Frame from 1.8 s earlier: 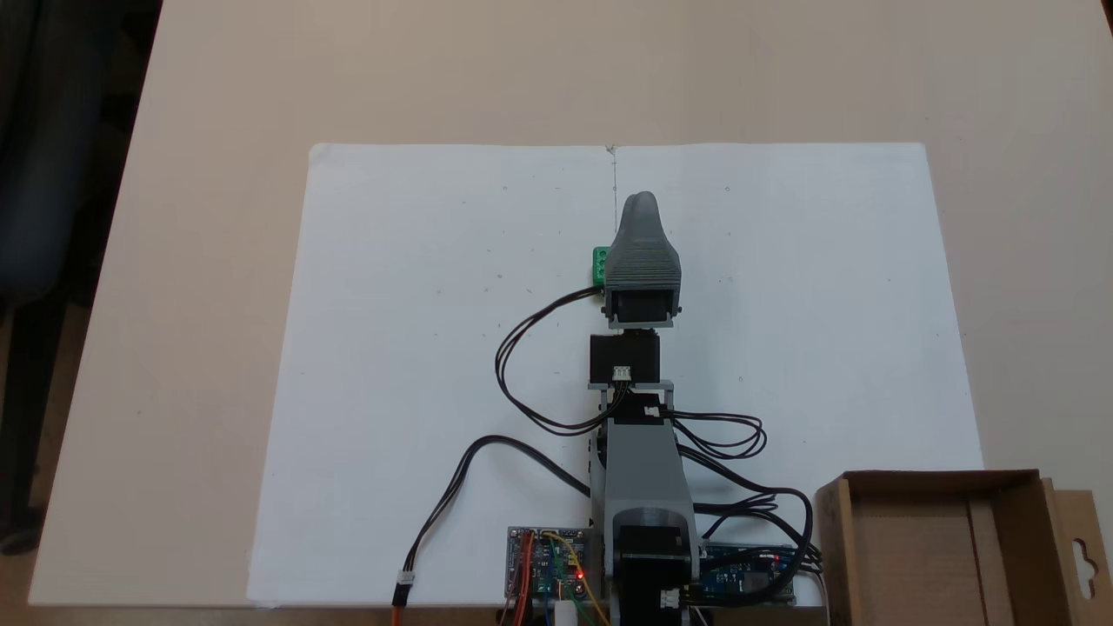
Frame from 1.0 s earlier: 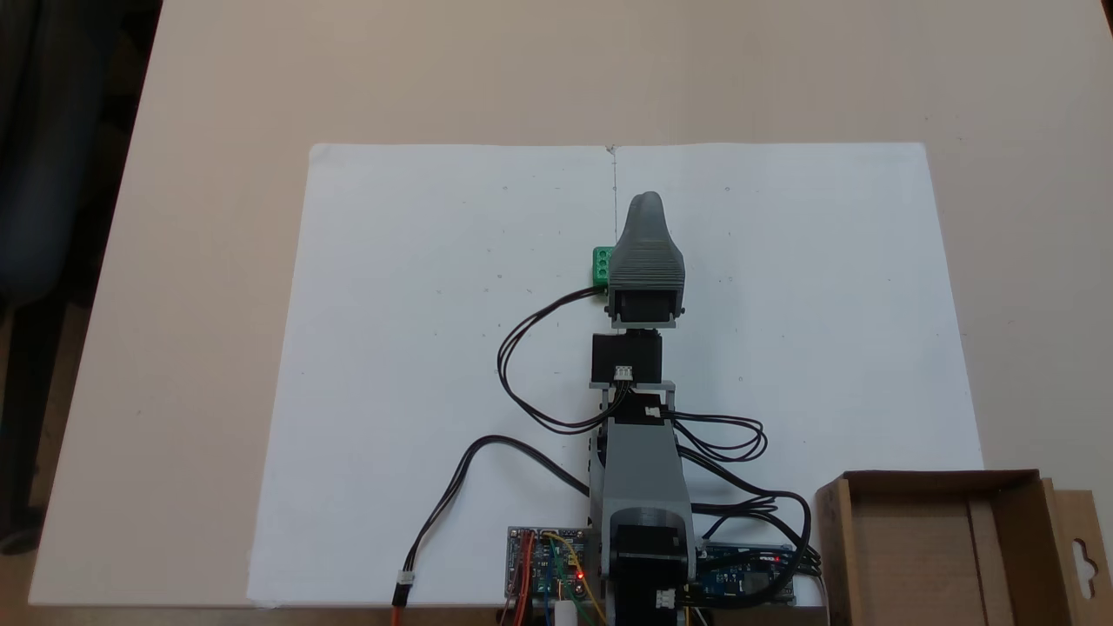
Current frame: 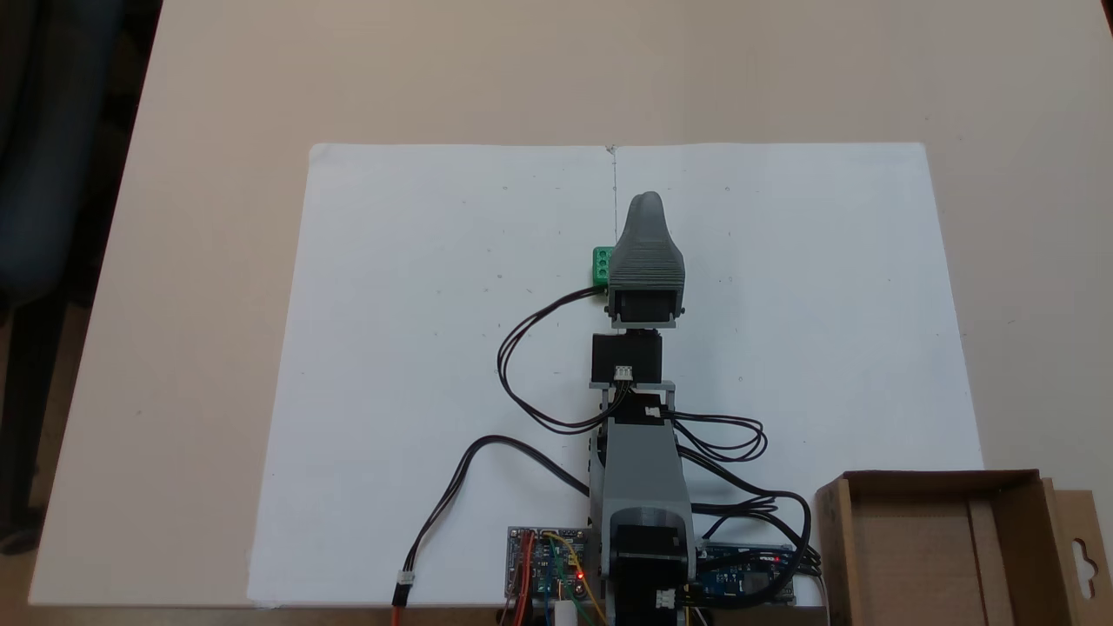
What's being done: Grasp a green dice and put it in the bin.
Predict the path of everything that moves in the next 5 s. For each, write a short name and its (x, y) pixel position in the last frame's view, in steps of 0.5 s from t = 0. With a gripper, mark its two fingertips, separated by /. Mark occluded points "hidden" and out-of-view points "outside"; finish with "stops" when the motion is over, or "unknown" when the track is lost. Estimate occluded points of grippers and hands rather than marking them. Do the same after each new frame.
gripper: (652, 227)/(644, 211) (665, 212)/(658, 209) (663, 191)/(654, 214) (668, 120)/(658, 173) (606, 178)/(598, 242) (591, 170)/(582, 235) (588, 159)/(580, 225) (602, 157)/(591, 220) (602, 159)/(592, 221) (617, 165)/(604, 223) (616, 168)/(604, 226)

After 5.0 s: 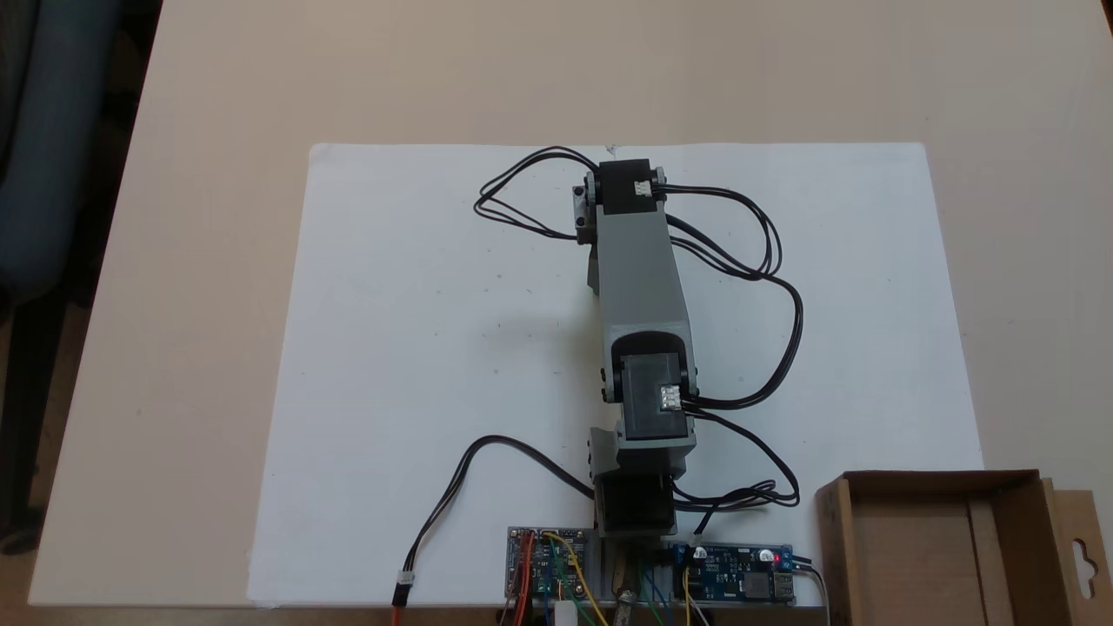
gripper: (616, 168)/(604, 226) (615, 178)/(604, 234) (611, 179)/(601, 235) (604, 190)/(598, 245) (605, 188)/(599, 243) (605, 198)/(600, 251) (605, 198)/(600, 250) (605, 203)/(600, 252) (602, 220)/(600, 247) (638, 169)/(632, 200) (656, 144)/(649, 176)

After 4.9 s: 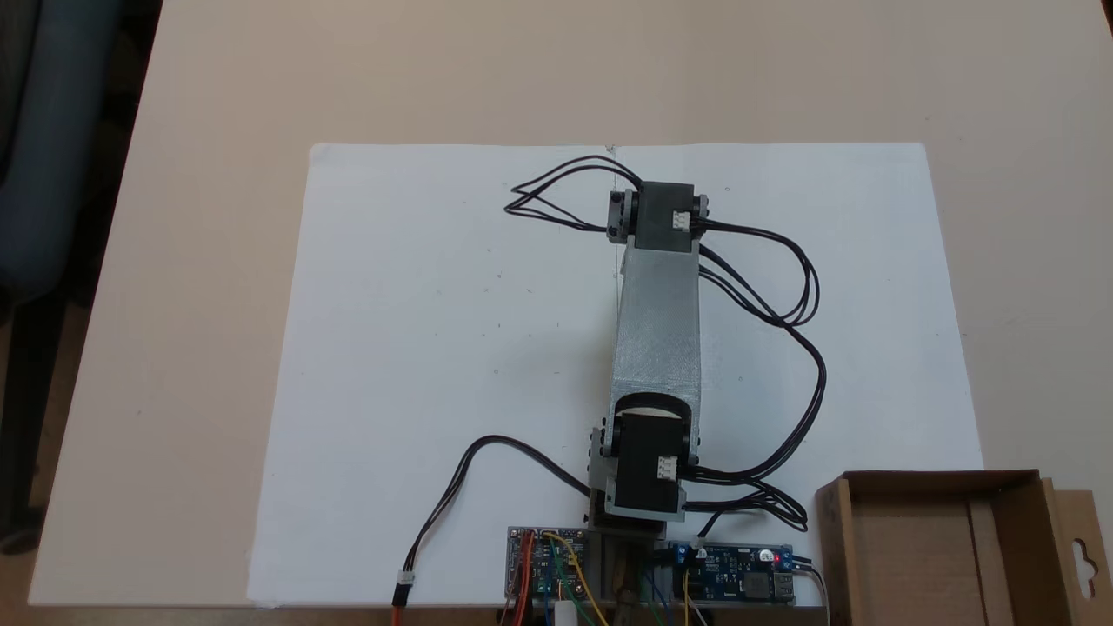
gripper: (654, 164)/(648, 196) (646, 130)/(641, 164) (809, 180)/(793, 211) (1007, 398)/(972, 419) (1045, 494)/(1005, 507) (1090, 538)/(1044, 539) outside/(1036, 544) (1111, 293)/(1022, 321) (808, 63)/(773, 126) (676, 55)/(659, 111) (655, 153)/(642, 194)

